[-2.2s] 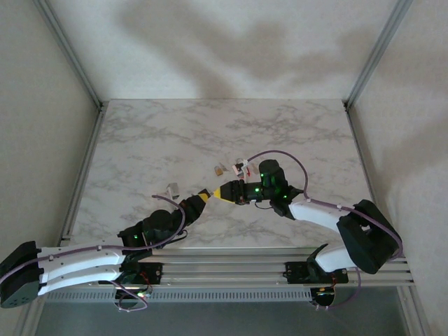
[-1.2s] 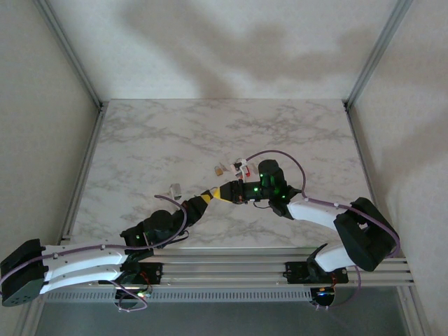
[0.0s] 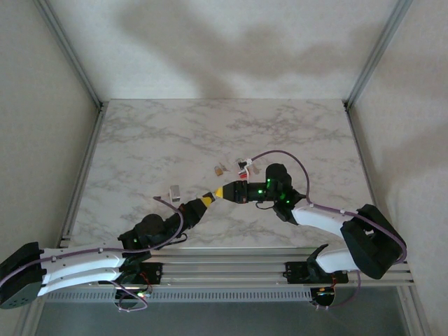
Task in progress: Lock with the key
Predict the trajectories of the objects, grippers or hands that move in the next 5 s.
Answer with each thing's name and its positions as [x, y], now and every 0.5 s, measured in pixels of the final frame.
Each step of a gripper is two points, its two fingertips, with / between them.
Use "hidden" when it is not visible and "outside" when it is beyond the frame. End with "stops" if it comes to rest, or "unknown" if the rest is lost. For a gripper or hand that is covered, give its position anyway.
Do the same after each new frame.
black padlock: [210, 197] [211, 198] [210, 198] [211, 199] [210, 198] [210, 197] [209, 197] [211, 198] [214, 200] [219, 195] [221, 194]
silver keys on ring: hidden [199, 202] [197, 202] [198, 202] [198, 201] [198, 200] [197, 200] [202, 207] [206, 213] [209, 204] [211, 201]
robot's left gripper: [209, 200]/[209, 199] [208, 202]/[209, 201] [207, 202]/[208, 202] [208, 203]/[208, 203] [209, 202]/[209, 202] [208, 201]/[208, 201] [208, 200]/[209, 200] [211, 200]/[212, 200] [207, 203]/[209, 203] [197, 205]/[201, 204] [198, 205]/[203, 204]
robot's right gripper: [215, 193]/[216, 193] [216, 192]/[217, 192] [216, 192]/[216, 192] [215, 194]/[215, 194] [214, 194]/[214, 194] [213, 193]/[213, 193] [213, 192]/[213, 192] [210, 200]/[210, 200] [219, 193]/[219, 193] [226, 188]/[226, 188] [226, 188]/[226, 188]

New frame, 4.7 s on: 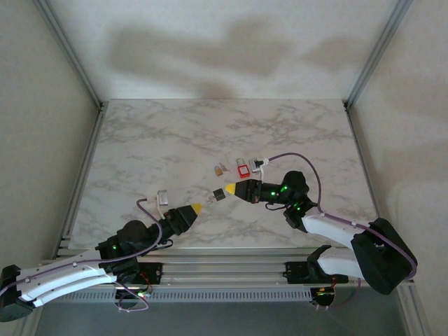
silver keys on ring: [211, 200] [211, 201] [211, 202] [211, 204] [211, 206] stops
robot's left gripper: [195, 205]/[200, 204] [201, 205]/[206, 204] [201, 203]/[205, 202] [203, 201]/[207, 201] [205, 200]/[208, 200] stops

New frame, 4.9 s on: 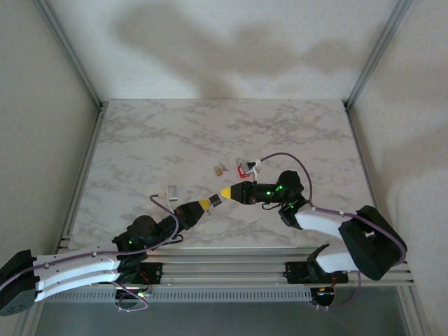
black padlock: [217, 200] [217, 200] [217, 200] [216, 200] [219, 196] [221, 192] [220, 195] [217, 199] [212, 203] [203, 208] [193, 213]
silver keys on ring: [209, 209] [209, 209] [209, 209] [209, 209] [206, 208] [204, 208] [190, 206] [183, 206] [181, 207] [179, 211] [176, 216]
robot's left gripper: [207, 201]/[208, 201] [207, 201]/[207, 201] [207, 201]/[207, 201] [207, 201]/[207, 201] [204, 202]/[204, 202] [199, 203]/[199, 203] [184, 201]/[184, 201] [176, 204]/[177, 203] [176, 204]/[176, 204] [176, 204]/[179, 202] [158, 187]/[171, 176]
robot's right gripper: [221, 193]/[221, 193] [221, 193]/[221, 193] [221, 193]/[221, 193] [221, 193]/[221, 193] [220, 193]/[220, 193] [226, 187]/[226, 187] [226, 188]/[226, 188] [221, 194]/[221, 194] [216, 198]/[216, 198] [209, 202]/[210, 202] [195, 207]/[195, 207]

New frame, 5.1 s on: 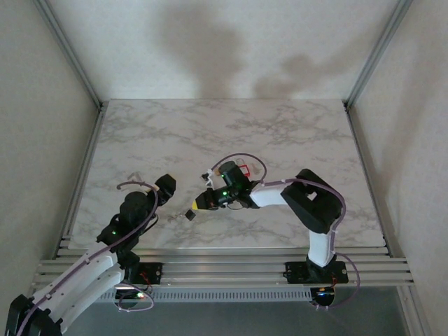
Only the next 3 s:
black padlock: [191, 213] [183, 207] stops
robot's left gripper: [155, 187]/[169, 176] [151, 194]/[167, 182] [150, 193]/[167, 181] [136, 182]/[153, 167] [111, 174]/[132, 158] [103, 173]/[125, 158] [103, 173]/[125, 160]
robot's right gripper: [193, 207]/[194, 207] [184, 200]/[184, 200] [184, 200]/[191, 200] [187, 182]/[203, 175] [249, 164]/[275, 158] [295, 166]/[322, 169] [296, 166]/[321, 169]

